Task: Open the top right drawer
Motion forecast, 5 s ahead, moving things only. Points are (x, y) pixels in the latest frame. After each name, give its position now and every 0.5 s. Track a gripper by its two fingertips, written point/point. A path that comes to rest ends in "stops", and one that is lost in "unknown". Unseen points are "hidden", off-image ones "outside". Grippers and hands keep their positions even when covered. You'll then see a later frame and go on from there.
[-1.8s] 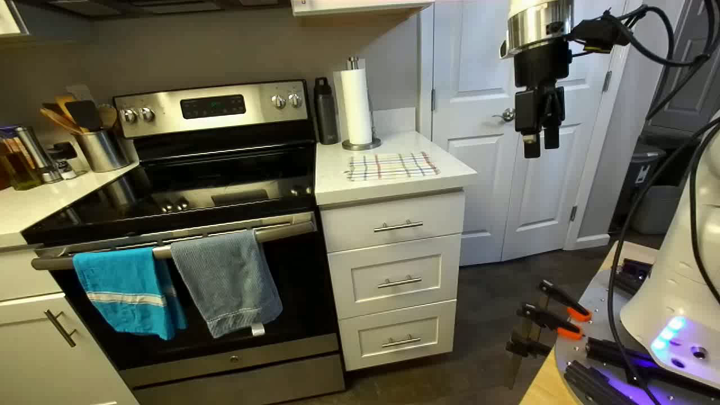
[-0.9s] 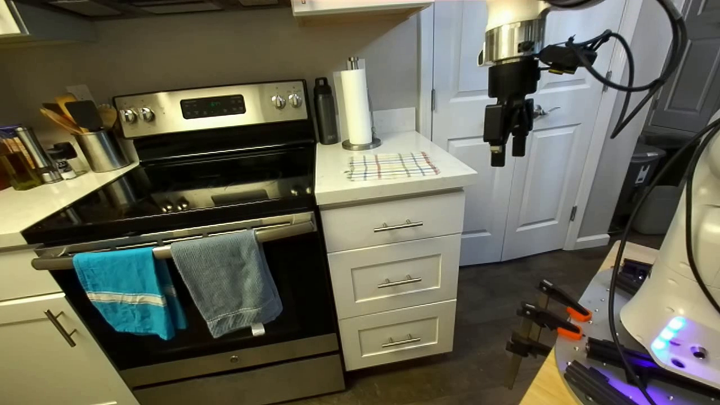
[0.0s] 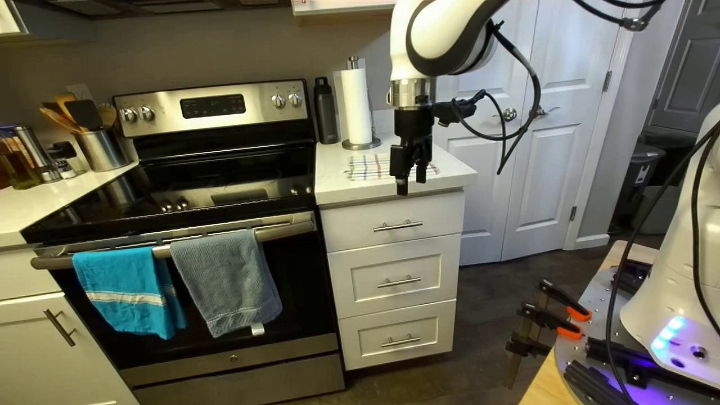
gripper: (421, 183)/(404, 195) (388, 188)/(369, 199) (383, 209)/(365, 221) (382, 210)/(364, 222) (374, 207)/(356, 219) (370, 216)/(355, 231) (380, 217)/(370, 235) (382, 216)/(374, 235) (381, 221)/(374, 241) (381, 226)/(375, 247) (384, 228)/(380, 249)

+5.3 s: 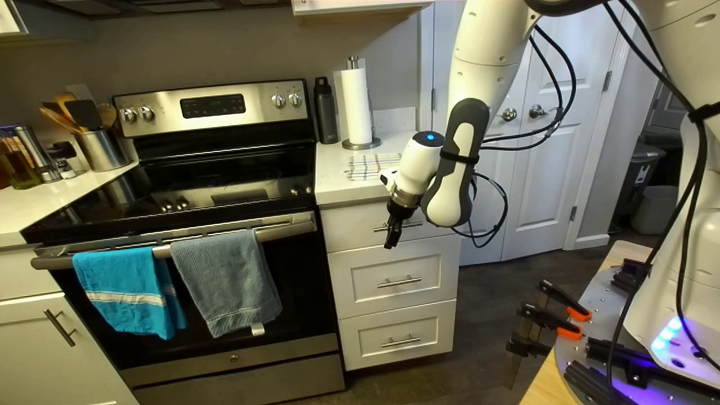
white drawer with metal handle: (393, 222) (393, 222) (393, 222) (393, 222) (393, 222) (391, 225) (390, 228) (385, 236) (381, 248) (382, 256) (382, 257)
gripper: (390, 225)/(387, 247) (396, 226)/(395, 248) (396, 226)/(396, 249) (395, 227)/(396, 250) (395, 228)/(395, 251) (396, 231)/(398, 255) (395, 234)/(400, 258) (389, 240)/(397, 265) (390, 268)/(402, 296) (393, 281)/(404, 313) (391, 284)/(403, 316)

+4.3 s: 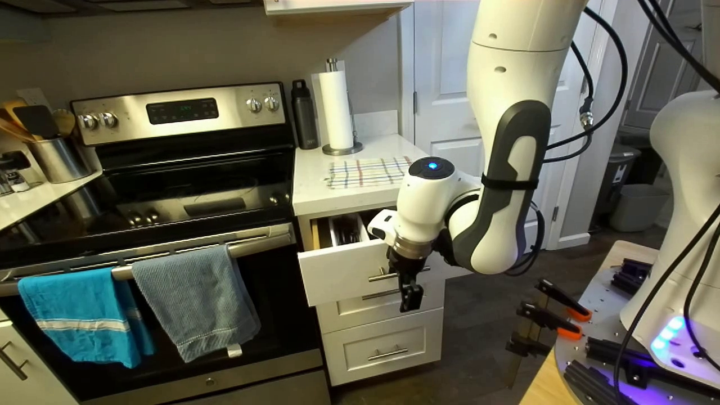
gripper: (393, 279)/(404, 311) (392, 283)/(404, 315) (391, 281)/(402, 313) (385, 275)/(396, 308) (367, 264)/(379, 300) (362, 247)/(371, 282) (373, 236)/(380, 270) (380, 251)/(389, 286) (381, 247)/(389, 281) (385, 231)/(390, 262) (388, 243)/(394, 275)

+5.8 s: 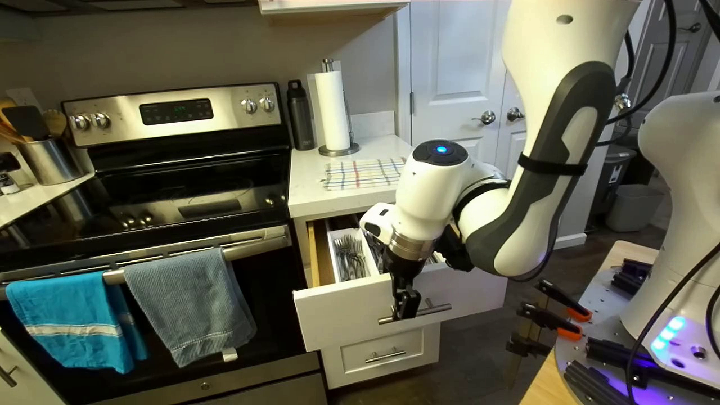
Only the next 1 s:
white drawer with metal handle: (393, 282) (402, 296) (402, 296)
gripper: (385, 281)/(396, 317) (374, 295)/(391, 336) (365, 280)/(378, 321)

